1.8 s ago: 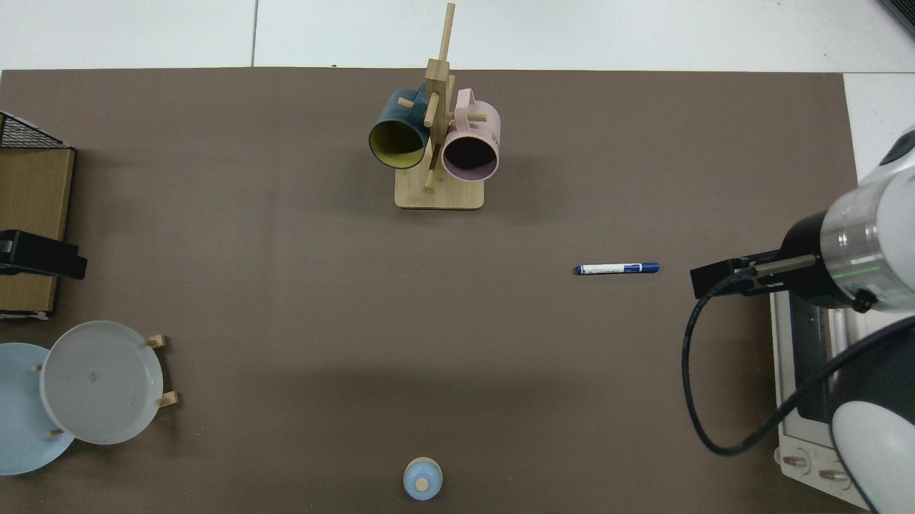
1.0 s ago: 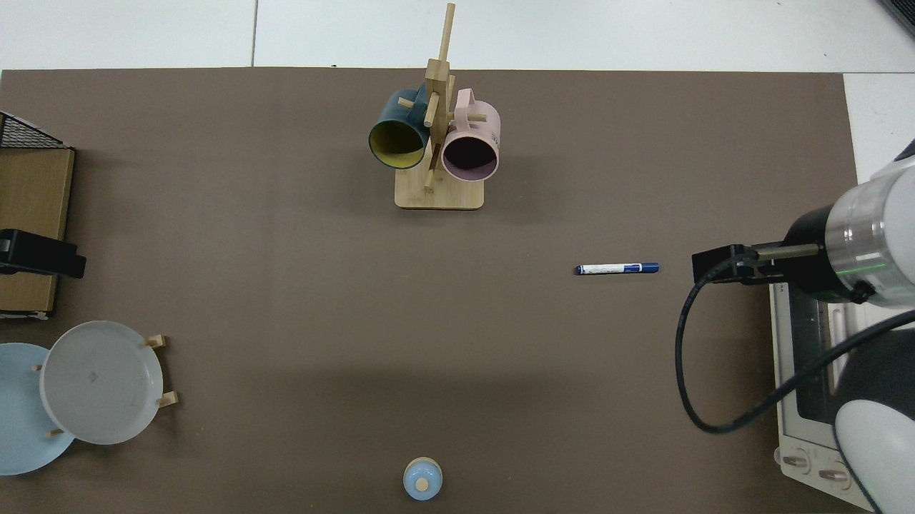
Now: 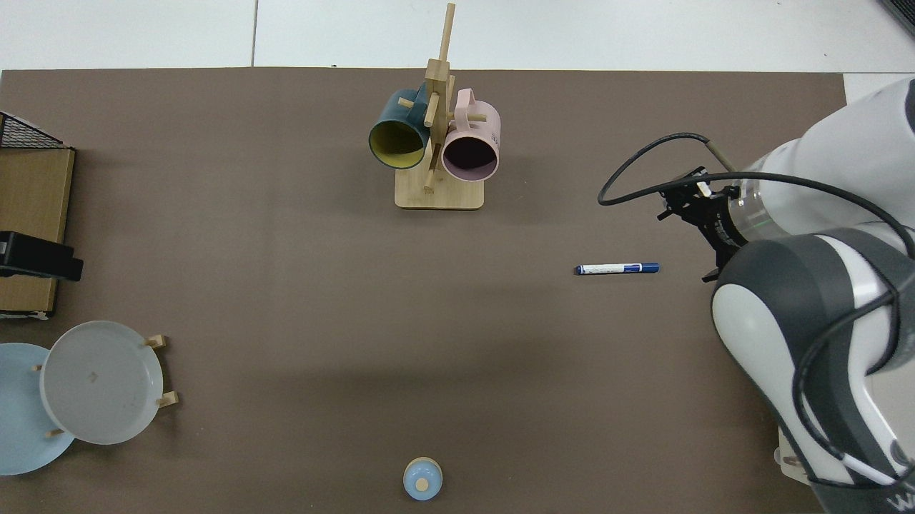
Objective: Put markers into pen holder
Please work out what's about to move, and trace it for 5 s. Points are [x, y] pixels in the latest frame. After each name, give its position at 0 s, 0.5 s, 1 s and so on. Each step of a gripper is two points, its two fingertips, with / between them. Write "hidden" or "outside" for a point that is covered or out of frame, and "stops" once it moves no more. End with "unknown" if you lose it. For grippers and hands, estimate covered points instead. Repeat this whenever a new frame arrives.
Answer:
blue and white marker: [618, 268] [618, 268] [618, 268] [618, 268] [618, 268] [616, 267] [616, 261] [625, 248] [572, 261] [473, 279] [389, 296]
robot's left gripper: [71, 271]/outside [71, 271]/outside [71, 272]/outside [74, 272]/outside [75, 272]/outside [76, 272]/outside [75, 272]/outside [73, 273]/outside [85, 274]/outside [156, 286]/[86, 241] [228, 300]/[185, 233]
robot's right gripper: [708, 273]/[665, 217] [657, 267]/[634, 216] [637, 279]/[624, 231] [628, 284]/[616, 237] [622, 279]/[615, 251] [619, 271]/[616, 260] [617, 267]/[615, 259] [633, 250]/[630, 241] [577, 266]/[574, 256] [480, 297]/[478, 284] [397, 299]/[395, 286]

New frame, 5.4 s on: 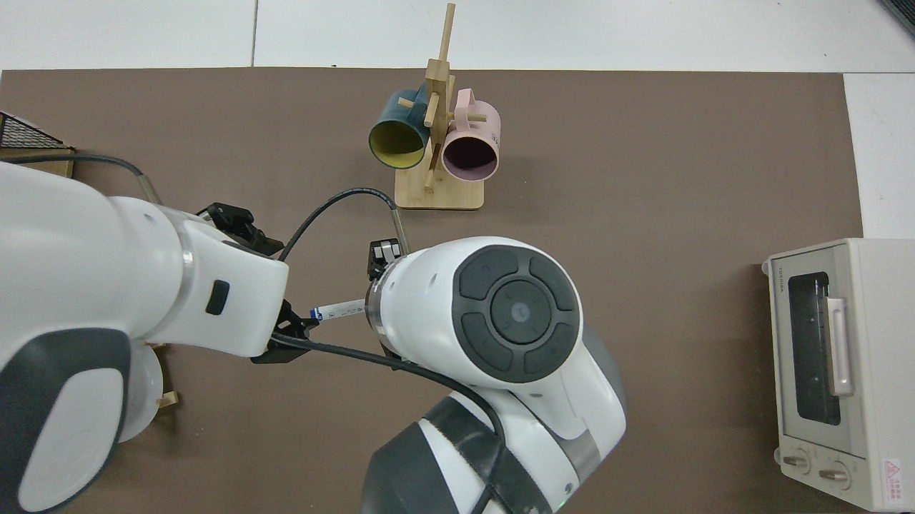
blue and white marker: [363, 306] hidden hidden hidden hidden hidden hidden hidden hidden hidden [337, 260]
robot's left gripper: [307, 321]/[275, 251] [345, 329]/[318, 262] [356, 331]/[332, 268] [355, 330]/[335, 272] [355, 326]/[337, 271] [355, 321]/[339, 275] [355, 309]/[344, 275] [353, 299]/[348, 283] [352, 298]/[348, 284] [343, 293]/[338, 279] [312, 277]/[306, 263]
robot's right gripper: [381, 308]/[379, 295] [381, 310]/[378, 297] [386, 308]/[383, 295] [389, 301]/[386, 288] [372, 292]/[370, 279] [373, 292]/[371, 279] [373, 293]/[371, 280] [373, 293]/[371, 281] [374, 295]/[371, 277] [425, 305]/[402, 239] [544, 280]/[493, 229]

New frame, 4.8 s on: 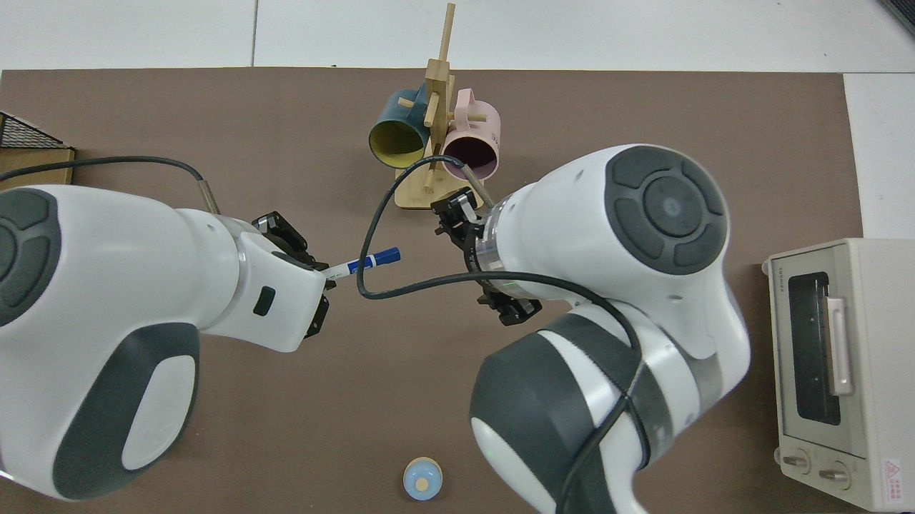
blue and white marker: [352, 267] [321, 253] [297, 247] [250, 243] [216, 246] [208, 248] [203, 251] [192, 250] [105, 246] [13, 246] hidden
robot's left gripper: [327, 284]/[322, 270] [297, 271]/[291, 257] [274, 267]/[268, 253] [224, 265]/[217, 252] [186, 269]/[177, 256] [177, 274]/[168, 261] [171, 276]/[162, 263] [167, 277]/[158, 264] [87, 268]/[78, 254] outside outside
robot's right gripper: [486, 294]/[448, 232] [608, 276]/[544, 239] [730, 273]/[652, 262] [797, 248]/[721, 242] [794, 238]/[716, 234] [791, 237]/[710, 237] [797, 258]/[715, 258] [805, 260]/[723, 257] stops

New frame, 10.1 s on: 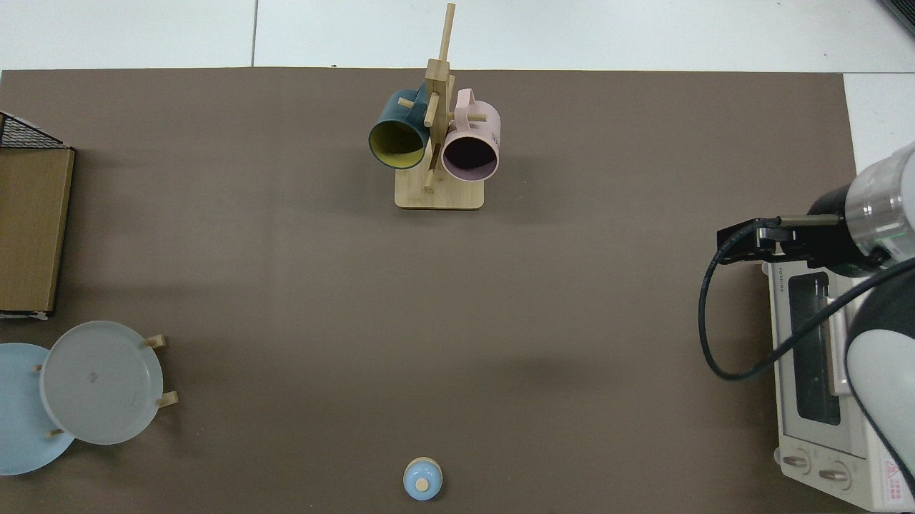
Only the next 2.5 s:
robot's left gripper: outside outside [43, 287]/outside [132, 275]/[49, 259] [122, 263]/[39, 250] [117, 261]/[33, 249]

